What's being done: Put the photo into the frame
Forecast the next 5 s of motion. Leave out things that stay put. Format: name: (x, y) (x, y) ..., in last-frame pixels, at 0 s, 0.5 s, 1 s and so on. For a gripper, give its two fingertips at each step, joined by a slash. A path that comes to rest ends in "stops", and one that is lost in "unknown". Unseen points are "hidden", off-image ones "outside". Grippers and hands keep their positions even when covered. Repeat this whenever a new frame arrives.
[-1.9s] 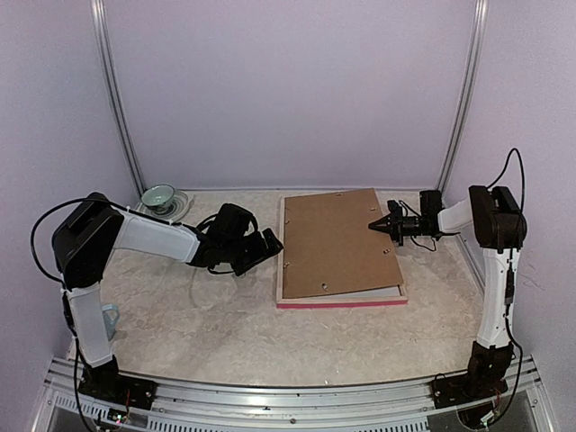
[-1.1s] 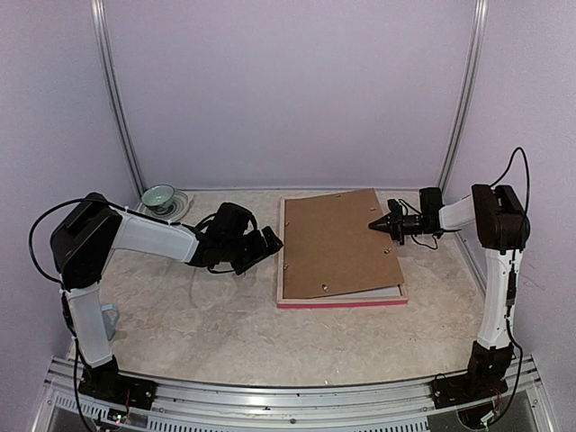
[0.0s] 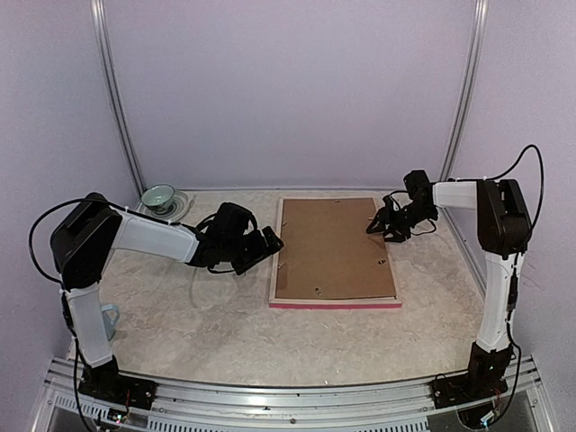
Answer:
robot's left gripper: (256, 261)/(282, 244) (257, 262)/(283, 245) (252, 219)/(279, 204) (254, 238)/(285, 232) (254, 255)/(278, 253) (255, 267)/(277, 266) (257, 267)/(278, 267) (260, 267)/(278, 267) (266, 266)/(277, 266) stops
robot's right gripper: (367, 231)/(379, 239) (371, 229)/(392, 235) (384, 202)/(413, 204) (372, 227)/(401, 225) (369, 230)/(399, 226) stops

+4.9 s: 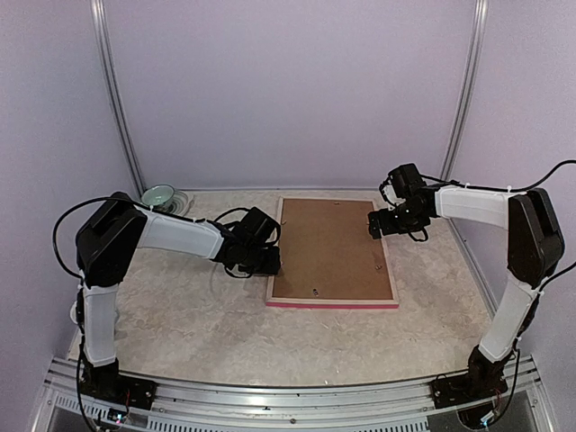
robot's left gripper: (266, 266)/(279, 266) (269, 266)/(277, 266) (264, 264)/(279, 264) (270, 252)/(285, 251) (267, 263)/(279, 264) (268, 264)/(277, 264) (269, 263)/(276, 264) (258, 262)/(278, 261) (261, 222)/(282, 218) (266, 246)/(287, 244) (272, 251)/(293, 249)
robot's right gripper: (370, 231)/(400, 226) (370, 231)/(399, 227) (369, 231)/(399, 227) (369, 232)/(399, 227) (369, 232)/(399, 227) (369, 232)/(398, 227) (368, 232)/(398, 227) (371, 235)/(401, 230) (379, 264)/(409, 260) stops

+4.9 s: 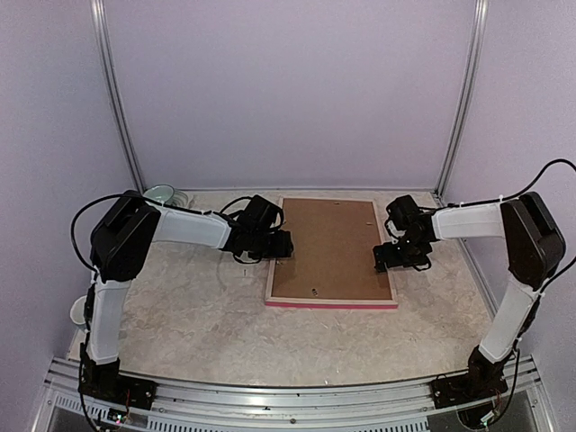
robot's right gripper: (377, 267)/(407, 263) (378, 260)/(409, 256) (380, 260)/(411, 254) (382, 258)/(413, 252) (381, 259)/(412, 253) (381, 258)/(413, 252) (381, 257)/(412, 252) (381, 263)/(412, 257) (381, 263)/(411, 257) (381, 259)/(411, 257) (382, 260)/(408, 261)

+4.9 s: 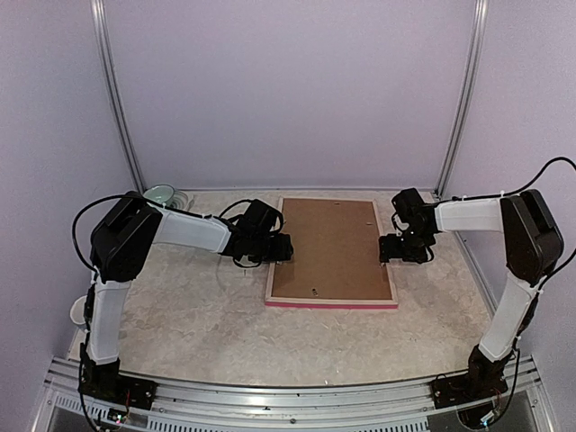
robot's right gripper: (381, 259)/(408, 259) (382, 263)/(402, 265) (382, 263)/(400, 264) (386, 260)/(404, 262) (385, 260)/(402, 262) (385, 261)/(401, 260) (382, 263)/(398, 260) (383, 259)/(399, 255) (384, 262)/(400, 258) (384, 262)/(398, 259) (384, 264)/(396, 261)

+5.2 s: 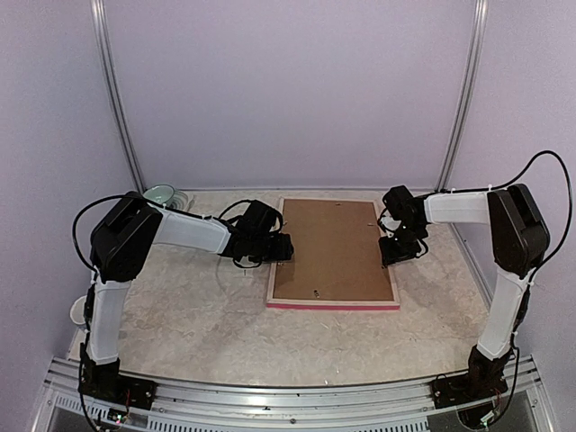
brown backing board: (331, 247) (331, 247) (331, 247) (331, 247) (331, 247) (329, 249) (314, 258) (309, 261) stops
pink-edged wooden picture frame: (331, 250) (331, 250) (331, 250) (331, 250) (331, 250) (329, 252) (314, 260) (309, 263) stops
robot's left gripper: (272, 254)/(293, 251) (272, 254)/(293, 251) (256, 239)/(278, 234) (249, 197)/(278, 191) (257, 219)/(281, 215) (259, 232)/(281, 227) (254, 248)/(278, 241) (258, 257)/(283, 251) (242, 265)/(268, 258) (233, 276)/(261, 274) (287, 278)/(310, 299)
robot's right gripper: (384, 264)/(395, 261) (379, 266)/(400, 261) (379, 245)/(406, 243) (375, 205)/(404, 207) (371, 213)/(397, 217) (362, 216)/(382, 223) (347, 232)/(367, 237) (345, 239)/(366, 242) (357, 225)/(383, 216) (343, 262)/(364, 247) (339, 271)/(358, 256)

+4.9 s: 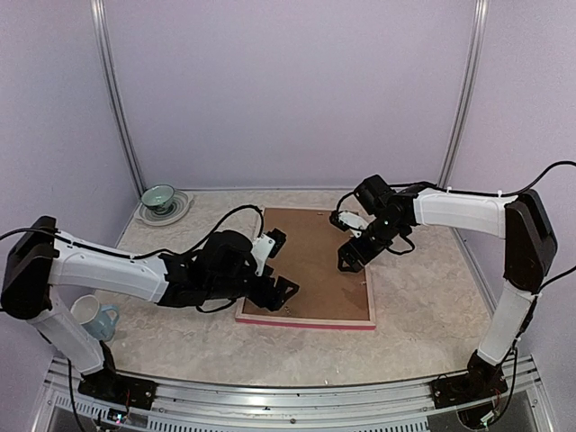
robot's left gripper: (272, 272)/(298, 289) (317, 289)/(332, 317) (328, 305)/(337, 337) (331, 320)/(335, 338) (331, 322)/(333, 329) (332, 322)/(333, 328) (332, 321)/(333, 328) (332, 322)/(334, 327) (332, 321)/(333, 327) (332, 321)/(333, 326) (329, 314)/(334, 327)
robot's right gripper: (340, 269)/(359, 254) (338, 282)/(357, 269) (339, 288)/(359, 276) (338, 289)/(358, 278) (338, 289)/(357, 280) (343, 292)/(362, 282) (344, 293)/(363, 282) (344, 293)/(362, 282) (344, 294)/(362, 283) (346, 297)/(364, 286) (338, 284)/(361, 270)

